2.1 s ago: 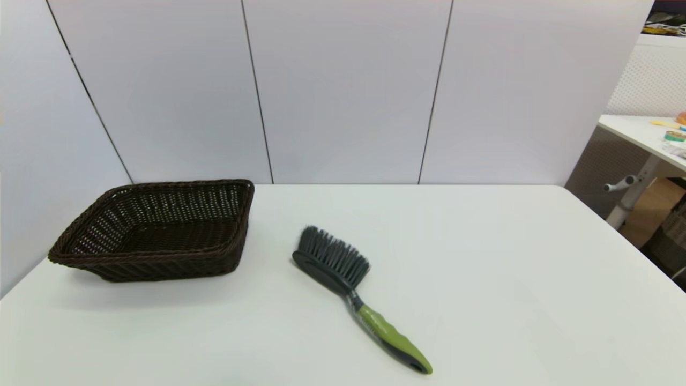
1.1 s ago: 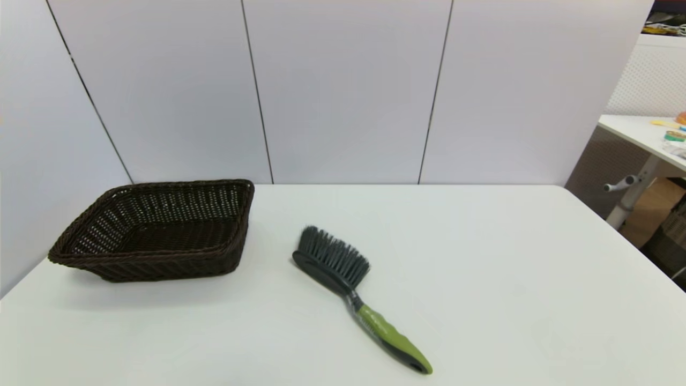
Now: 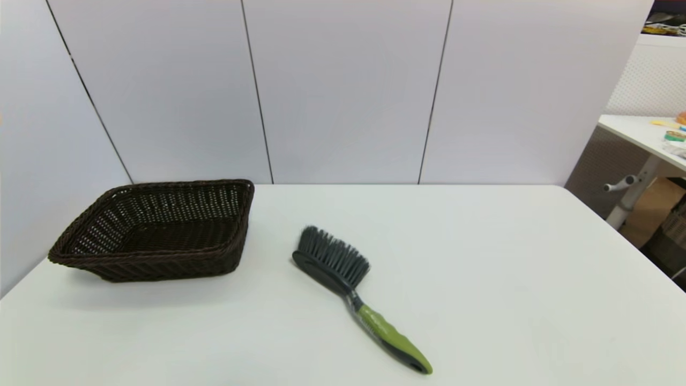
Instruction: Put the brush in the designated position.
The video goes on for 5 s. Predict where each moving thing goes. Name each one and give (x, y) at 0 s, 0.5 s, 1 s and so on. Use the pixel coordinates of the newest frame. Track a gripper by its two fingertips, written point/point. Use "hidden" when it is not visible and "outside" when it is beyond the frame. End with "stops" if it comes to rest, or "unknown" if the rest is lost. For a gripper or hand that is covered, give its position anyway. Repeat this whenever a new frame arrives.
black robot gripper: outside outside (90, 163)/(136, 233) (214, 198)/(215, 268) (268, 223)/(281, 296) (314, 245)/(315, 315) (360, 267)/(349, 334) (373, 283)/(346, 345) (371, 288)/(339, 345) stops

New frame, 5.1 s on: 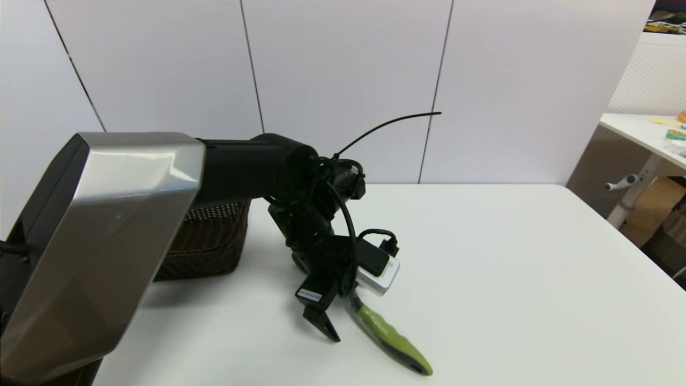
black robot gripper: (372, 287)/(339, 341) (372, 285)/(340, 339) (367, 270)/(344, 329) (361, 259)/(336, 300) (361, 262)/(314, 257) (367, 268)/(303, 251) (373, 277)/(310, 284) (375, 284)/(318, 303) (377, 291)/(324, 310) stops

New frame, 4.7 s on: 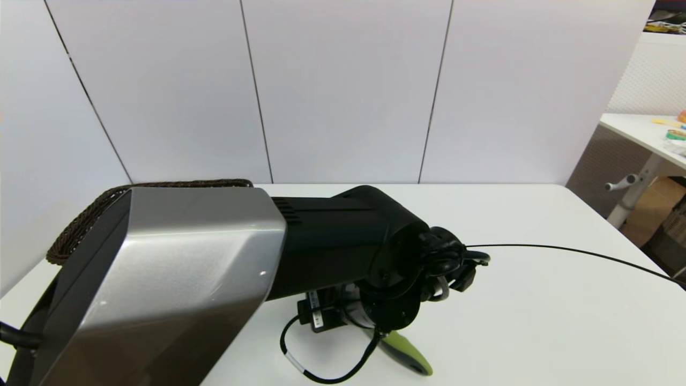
green-handled brush: (358, 297) (358, 297) (347, 301) (337, 307) (317, 278) (296, 246) (267, 203) (237, 157) (207, 112) (180, 111) (178, 124)
black robot gripper: (378, 292)/(326, 310) (375, 291)/(325, 308) (354, 297)/(339, 306) (348, 301)/(331, 308) (326, 272)/(310, 279) (304, 241)/(287, 248) (275, 199)/(260, 207) (244, 153)/(232, 164) (213, 108)/(204, 120) (187, 110)/(179, 122) (186, 123)/(178, 135)

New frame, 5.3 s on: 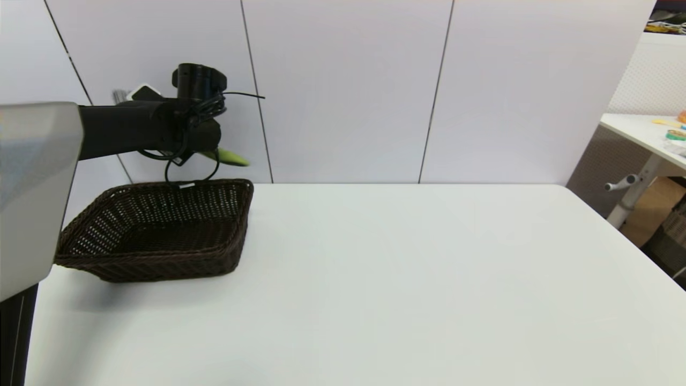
green-handled brush: (177, 132) (182, 135) (180, 139) (174, 141) (172, 145) (173, 149) (173, 151) (175, 159) (175, 163) stops
black robot gripper: (185, 132)/(178, 144) (190, 134)/(182, 146) (187, 138)/(181, 149) (182, 140)/(176, 151) (180, 143)/(174, 155) (180, 146)/(174, 158) (180, 149)/(175, 161) (180, 156)/(174, 167) (179, 161)/(174, 171) stops

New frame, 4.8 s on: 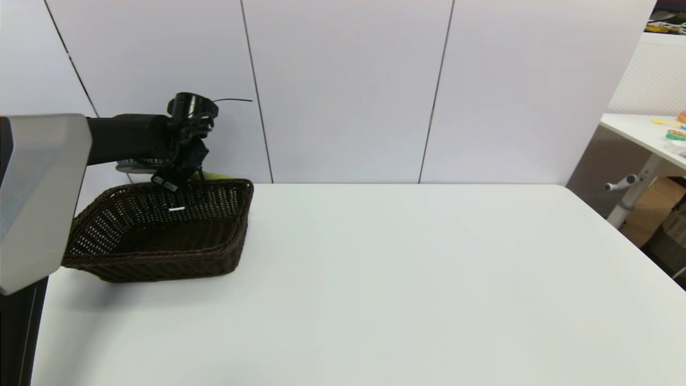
green-handled brush: (176, 167) (177, 168) (179, 169) (179, 171) (176, 167) (176, 166) (177, 170) (179, 172) (179, 175) (182, 178) (196, 191)
black robot gripper: (181, 165)/(176, 176) (182, 166)/(177, 177) (183, 167)/(178, 178) (184, 169)/(178, 179) (181, 165)/(175, 176) (180, 164)/(174, 175) (183, 168)/(177, 178) (184, 170)/(179, 181) (185, 172)/(178, 184) (190, 167)/(174, 186) (198, 162)/(166, 189)

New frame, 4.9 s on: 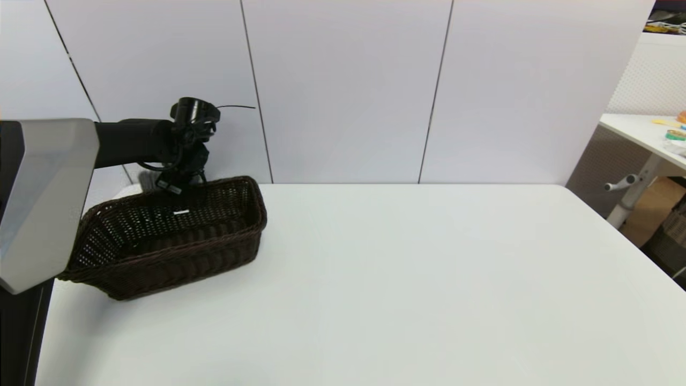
black robot gripper: (199, 163)/(167, 190) (195, 158)/(161, 186) (177, 132)/(139, 161) (135, 80)/(83, 113) (86, 17)/(23, 49) (87, 56)/(21, 70) outside outside outside outside outside

